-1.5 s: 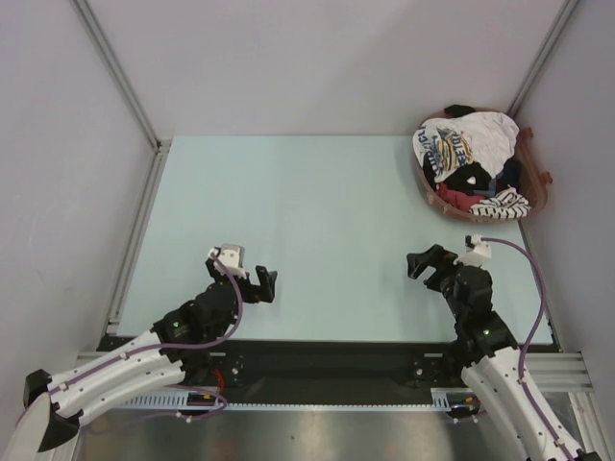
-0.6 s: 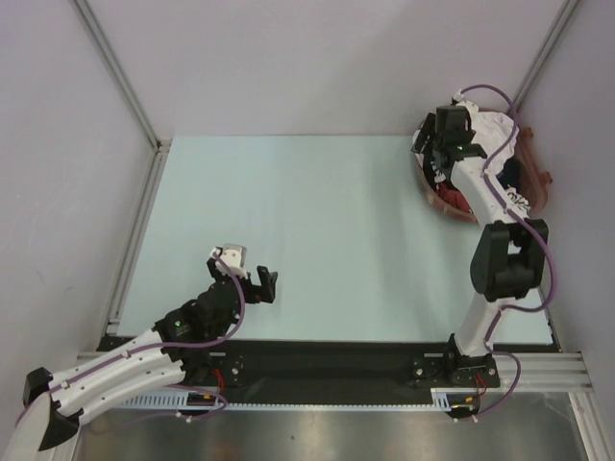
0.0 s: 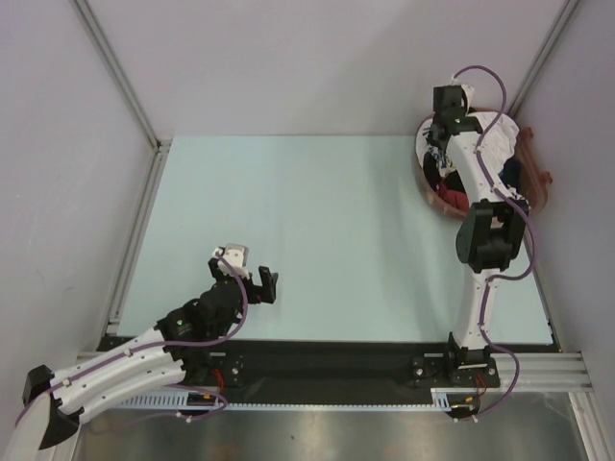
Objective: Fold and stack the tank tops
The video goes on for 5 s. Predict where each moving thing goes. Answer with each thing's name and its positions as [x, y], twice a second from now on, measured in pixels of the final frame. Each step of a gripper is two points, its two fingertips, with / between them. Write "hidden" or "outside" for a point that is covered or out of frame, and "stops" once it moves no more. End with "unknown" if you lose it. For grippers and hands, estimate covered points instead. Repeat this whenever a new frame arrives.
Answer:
white printed tank top: [468, 143] [421, 198] [375, 252] [355, 274] [354, 272] [350, 269] [341, 264] [331, 260] [295, 265] stops
robot's left gripper: [243, 267]/[275, 273] [242, 267]/[275, 272] [236, 265]/[267, 268] [253, 269]/[285, 276] [313, 248]/[341, 257] [336, 258]/[344, 259] [326, 245]/[326, 245] [242, 206]/[242, 206] [180, 211]/[204, 190] [243, 240]/[270, 232] [236, 234]/[262, 226]
robot's right gripper: [442, 141]/[442, 141] [416, 72]/[416, 72] [355, 123]/[385, 119] [378, 230]/[394, 230] [392, 281]/[412, 288] [392, 284]/[411, 291] [389, 284]/[408, 291] [387, 284]/[406, 291] [378, 288]/[397, 294] [349, 296]/[370, 293] [367, 295]/[367, 295]

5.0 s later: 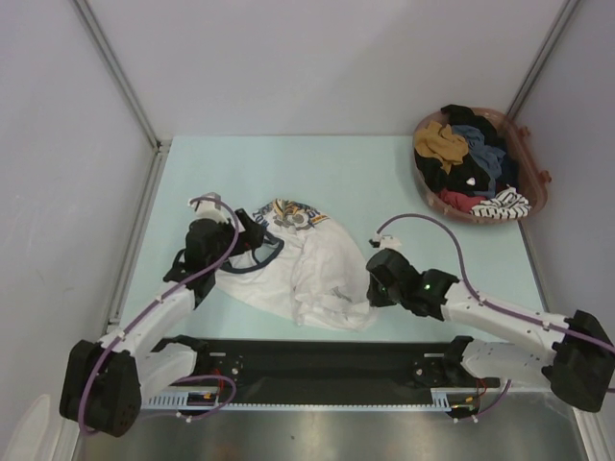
white printed tank top: [293, 265] [294, 265] [295, 266] [296, 266] [297, 266] [299, 265] [306, 263] [321, 262] [331, 250] [319, 257] [317, 258]
robot's left gripper: [237, 234]/[263, 227] [257, 240]/[284, 238] [265, 244]/[285, 243] [274, 242]/[288, 241] [276, 240]/[287, 240] [283, 239]/[283, 239] [249, 231]/[249, 231] [236, 253]/[236, 253] [238, 268]/[238, 268] [240, 263]/[240, 263] [238, 258]/[238, 258]
robot's right gripper: [369, 294]/[369, 294] [398, 278]/[423, 288] [354, 285]/[373, 287] [343, 282]/[358, 285] [357, 271]/[357, 271] [378, 275]/[378, 275] [395, 267]/[395, 267] [421, 243]/[421, 243] [420, 162]/[424, 167] [382, 220]/[391, 226] [372, 260]/[384, 265]

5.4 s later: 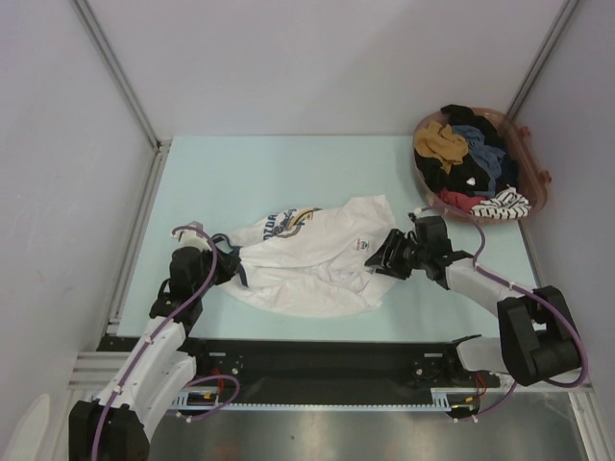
robot's left gripper: [237, 258]/[237, 258] [237, 258]/[237, 258] [238, 258]/[238, 258] [238, 258]/[238, 258] [238, 257]/[238, 257] [234, 255]/[234, 255] [223, 251]/[223, 251] [233, 272]/[245, 266] [229, 275]/[247, 267] stops
robot's right gripper: [366, 263]/[375, 269] [365, 257]/[375, 265] [371, 259]/[378, 268] [372, 252]/[380, 264] [370, 250]/[370, 250] [406, 241]/[406, 241] [410, 265]/[410, 265] [398, 279]/[404, 284] [392, 283]/[400, 289] [388, 277]/[395, 281] [389, 273]/[395, 277]

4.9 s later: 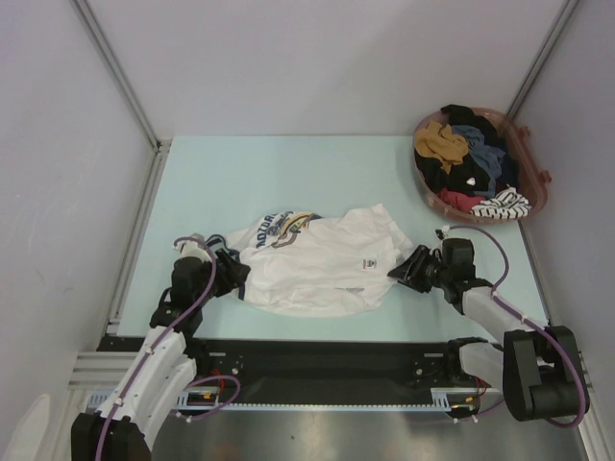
white printed tank top: [318, 261] [318, 261] [318, 261] [318, 261] [318, 261] [318, 261] [318, 261] [313, 253] [283, 200] [253, 242] [279, 242]
robot's left gripper: [229, 276]/[248, 267] [229, 274]/[247, 265] [229, 274]/[247, 265] [229, 274]/[247, 265] [231, 278]/[248, 270] [237, 273]/[246, 269] [240, 278]/[244, 276] [240, 273]/[240, 273] [189, 164]/[189, 164] [29, 226]/[29, 226] [183, 149]/[183, 149]
robot's right gripper: [389, 273]/[395, 277] [389, 277]/[394, 281] [386, 279]/[392, 284] [389, 281]/[389, 281] [389, 276]/[389, 276] [388, 278]/[388, 278] [388, 278]/[388, 278] [388, 269]/[388, 269] [417, 134]/[417, 134] [521, 179]/[521, 179] [434, 126]/[434, 126]

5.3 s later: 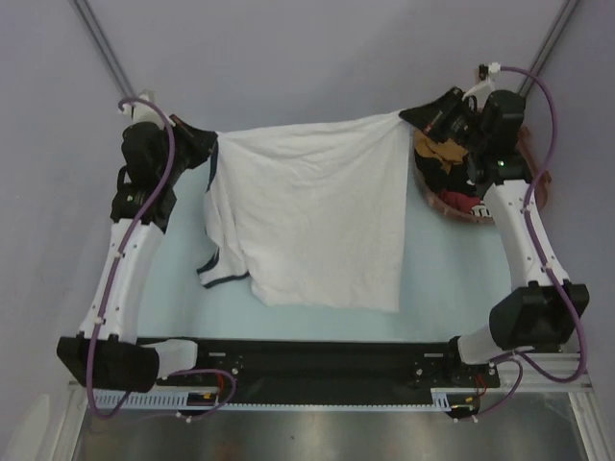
white printed tank top: [309, 213] [295, 130] [303, 183] [300, 223] [303, 229] [305, 230] stops
robot's left gripper: [213, 133]/[213, 133] [202, 87]/[202, 87] [250, 252]/[250, 252] [245, 278]/[245, 278] [242, 276]/[243, 275] [228, 275]/[245, 264] [225, 232]/[249, 215] [230, 144]/[254, 134] [242, 166]/[266, 160] [246, 167]/[268, 162] [257, 166]/[264, 164]
robot's right gripper: [403, 113]/[403, 113] [411, 81]/[411, 81] [397, 225]/[397, 225] [405, 266]/[405, 266] [405, 292]/[405, 293] [407, 286]/[413, 291] [392, 213]/[397, 215] [368, 149]/[374, 150] [364, 168]/[374, 169] [372, 168]/[372, 168] [379, 166]/[379, 166]

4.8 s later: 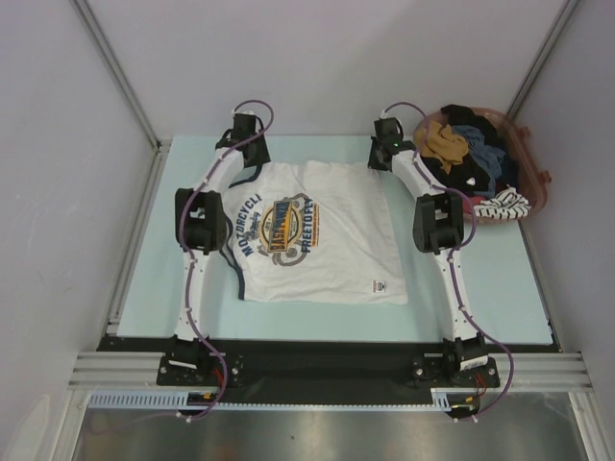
robot's left gripper: [256, 164]/[267, 161] [253, 167]/[253, 167] [240, 167]/[265, 159] [205, 152]/[234, 141] [207, 193]/[228, 186] [211, 209]/[226, 204] [216, 214]/[216, 214] [182, 242]/[182, 242] [158, 257]/[158, 257] [137, 277]/[151, 247] [169, 213]/[181, 188]
robot's right gripper: [376, 167]/[376, 167] [391, 167]/[391, 167] [382, 162]/[394, 165] [355, 165]/[365, 166] [342, 246]/[353, 245] [341, 240]/[353, 239] [341, 239]/[353, 238] [353, 239]/[362, 240] [367, 238]/[375, 242] stops

